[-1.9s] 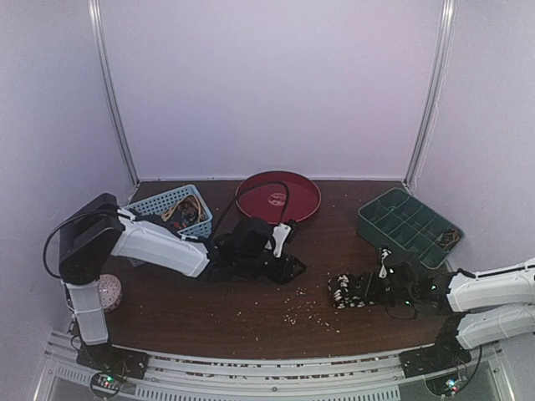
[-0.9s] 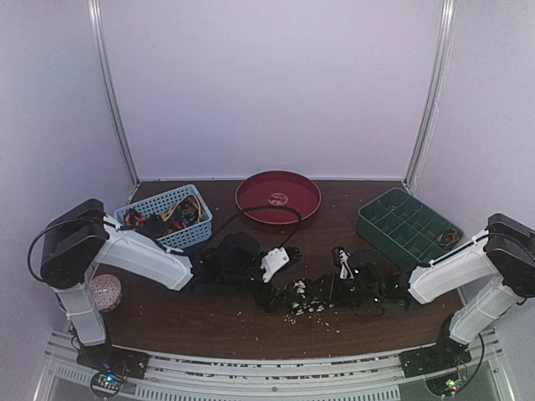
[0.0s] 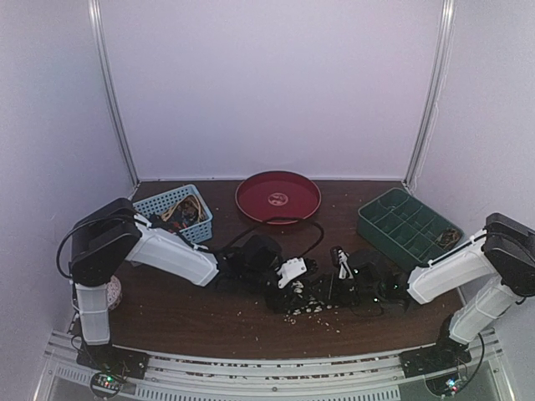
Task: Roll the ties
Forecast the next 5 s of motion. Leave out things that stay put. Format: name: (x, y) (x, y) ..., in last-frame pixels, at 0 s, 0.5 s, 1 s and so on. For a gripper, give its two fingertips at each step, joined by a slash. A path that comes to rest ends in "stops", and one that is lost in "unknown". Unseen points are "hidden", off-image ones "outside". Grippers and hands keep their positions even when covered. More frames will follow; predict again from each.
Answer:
left gripper: (299, 309)/(308, 292) (298, 309)/(307, 294) (296, 312)/(306, 298) (295, 316)/(306, 300) (297, 315)/(313, 297) (301, 315)/(323, 294) (298, 317)/(320, 295) (290, 310)/(308, 293) (273, 304)/(280, 300) (269, 300)/(272, 297) (281, 301)/(283, 299)
right gripper: (306, 297)/(306, 286) (313, 293)/(313, 286) (318, 297)/(318, 290) (318, 293)/(318, 286) (318, 290)/(318, 283) (315, 293)/(315, 285) (313, 295)/(313, 287) (313, 289)/(313, 283) (298, 292)/(298, 285) (298, 302)/(297, 292) (307, 304)/(306, 293)

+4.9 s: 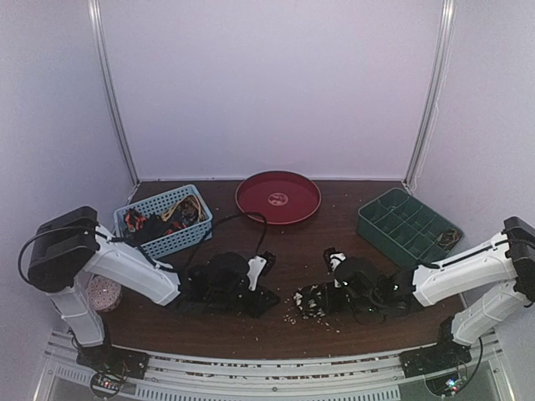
black and white patterned tie: (313, 301) (315, 300) (298, 302) (268, 306) (260, 307) (263, 307) (272, 302) (278, 299) (284, 301) (289, 302) (292, 306)
left gripper: (279, 301)/(281, 298) (280, 297)/(282, 294) (254, 288)/(254, 286) (228, 298)/(229, 295) (230, 309)/(231, 307) (235, 310)/(236, 308) (256, 303)/(257, 300) (263, 294)/(264, 292) (272, 289)/(272, 286) (279, 287)/(280, 284) (282, 291)/(284, 287)
right gripper: (306, 305)/(304, 293) (312, 300)/(312, 289) (297, 298)/(297, 288) (264, 296)/(263, 289) (250, 305)/(248, 295) (258, 311)/(256, 298) (275, 301)/(275, 292) (284, 298)/(284, 291) (293, 294)/(293, 287) (293, 286)/(293, 281) (289, 291)/(289, 284)

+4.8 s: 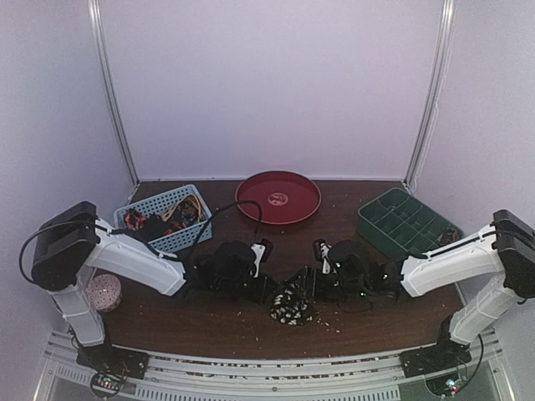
left gripper: (282, 291)/(283, 287) (281, 290)/(287, 285) (273, 300)/(283, 294) (279, 316)/(296, 300) (282, 317)/(302, 299) (282, 317)/(304, 300) (281, 315)/(304, 299) (278, 314)/(302, 299) (276, 313)/(300, 299) (270, 316)/(296, 302) (268, 317)/(294, 303)
right gripper: (288, 285)/(288, 280) (294, 306)/(294, 294) (295, 309)/(295, 297) (294, 308)/(294, 297) (293, 307)/(293, 295) (293, 307)/(293, 295) (300, 307)/(300, 298) (310, 306)/(310, 300) (308, 315)/(308, 310) (300, 317)/(300, 311) (300, 318)/(300, 312)

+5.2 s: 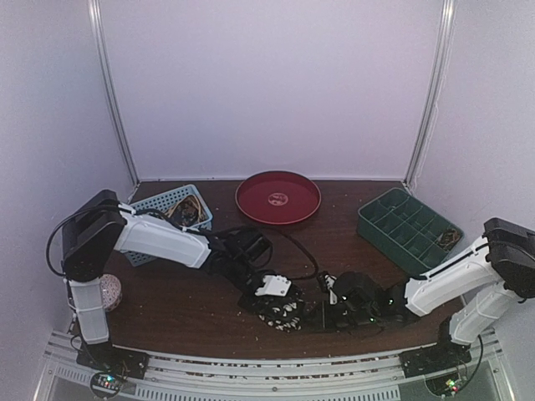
left gripper: (267, 317)/(293, 303) (263, 319)/(291, 305) (259, 313)/(279, 302) (254, 305)/(265, 297) (249, 297)/(251, 293) (257, 291)/(258, 288) (265, 289)/(266, 286) (271, 304)/(274, 298) (275, 308)/(279, 299) stops
right gripper: (301, 319)/(301, 313) (297, 315)/(297, 309) (293, 312)/(292, 305) (289, 308)/(287, 301) (285, 305)/(282, 297) (288, 295)/(287, 289) (293, 292)/(293, 288) (293, 307)/(293, 301) (293, 312)/(293, 306) stops

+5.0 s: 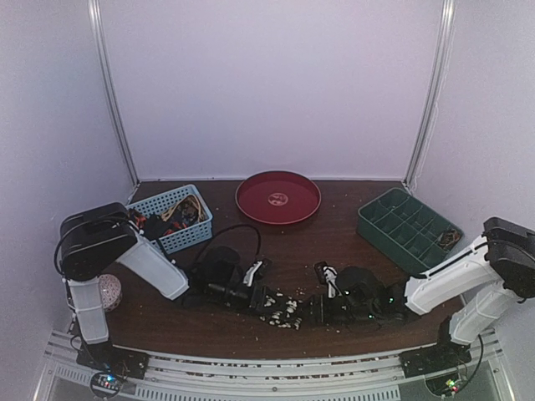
black and white patterned tie: (282, 309) (284, 308) (284, 312) (286, 316) (287, 315) (289, 313) (291, 312) (292, 312) (296, 300) (319, 267) (369, 218)
left gripper: (278, 310)/(283, 301) (278, 313)/(286, 302) (279, 319)/(291, 308) (282, 324)/(292, 316) (281, 322)/(291, 316) (280, 319)/(291, 314) (283, 317)/(294, 312) (283, 318)/(294, 314) (280, 301)/(291, 296) (266, 274)/(276, 267) (238, 253)/(246, 247)
right gripper: (296, 313)/(296, 307) (302, 301)/(298, 293) (303, 313)/(294, 303) (300, 322)/(290, 314) (298, 326)/(288, 319) (295, 328)/(286, 321) (298, 325)/(288, 319) (298, 328)/(288, 322) (298, 317)/(291, 308) (317, 282)/(312, 270) (367, 228)/(362, 218)

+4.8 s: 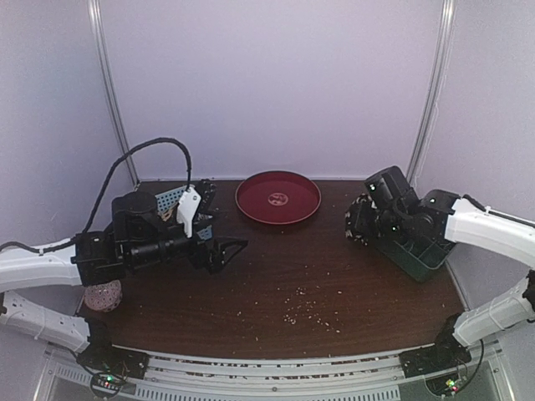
black and white patterned tie: (359, 221) (390, 214) (414, 217) (422, 219) (432, 223) (432, 226) (431, 227) (428, 227) stops
left gripper: (239, 247)/(247, 241) (234, 264)/(243, 258) (234, 268)/(242, 263) (233, 269)/(241, 264) (233, 270)/(241, 265) (233, 272)/(240, 267) (231, 269)/(238, 264) stops
right gripper: (357, 231)/(353, 219) (391, 223)/(383, 217) (417, 225)/(408, 220) (424, 227)/(416, 222) (435, 230)/(427, 226) (436, 232)/(427, 228) (432, 231)/(425, 226) (427, 230)/(420, 225) stops

